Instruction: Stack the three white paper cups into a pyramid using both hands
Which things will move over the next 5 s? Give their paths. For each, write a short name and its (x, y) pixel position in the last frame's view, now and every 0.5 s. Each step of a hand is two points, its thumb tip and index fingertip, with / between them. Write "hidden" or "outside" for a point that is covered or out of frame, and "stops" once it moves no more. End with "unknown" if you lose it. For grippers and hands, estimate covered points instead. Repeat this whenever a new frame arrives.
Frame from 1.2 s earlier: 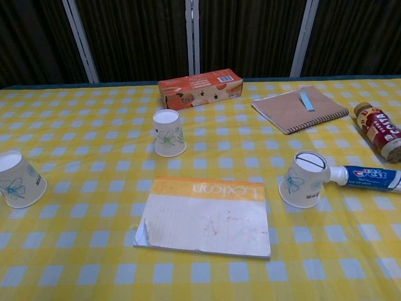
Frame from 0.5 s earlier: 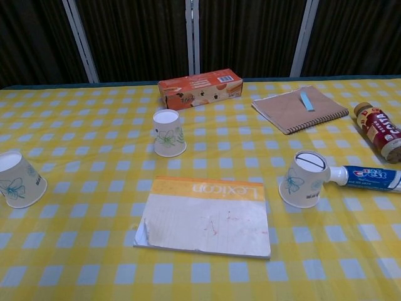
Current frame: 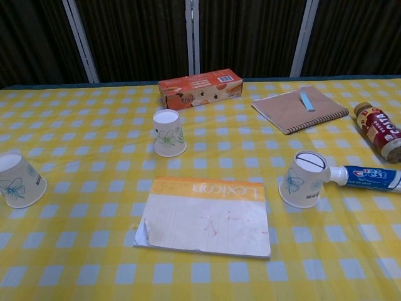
white paper cup with blue flower: (20, 179) (22, 179) (30, 162) (55, 124) (93, 113) (124, 121) (146, 128) (154, 131) stops
white paper cup with green flower: (169, 134) (169, 134) (169, 134) (169, 134) (169, 134) (169, 134) (178, 135) (186, 136) stops
left robot hand: outside (1, 176)/(14, 147) (9, 160)/(33, 136) (37, 121)/(54, 98) (79, 109)/(91, 88) (113, 116)/(126, 97) (137, 124)/(149, 104) (124, 126)/(139, 93) (91, 125)/(112, 72) outside outside
right robot hand: outside outside outside outside outside outside outside outside outside (400, 179)/(388, 132) (364, 180)/(340, 134)

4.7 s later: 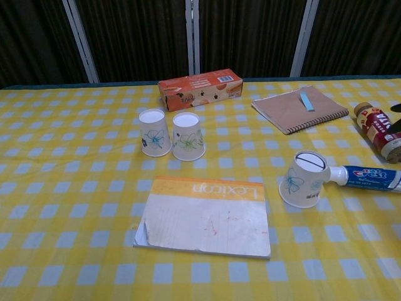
white paper cup with black-marked base: (304, 180) (304, 180) (304, 180) (301, 174) (275, 142) (226, 112) (181, 99) (167, 98) (168, 102) stops
right robot hand: (400, 179)/(388, 132) (339, 181)/(308, 136) (319, 181)/(292, 150) (314, 175)/(292, 151) (286, 143)/(267, 119) (235, 111)/(219, 87) (186, 98)/(172, 74) (170, 98)/(156, 74) (168, 105)/(151, 77) (179, 100)/(158, 63) (252, 95)/(228, 44)

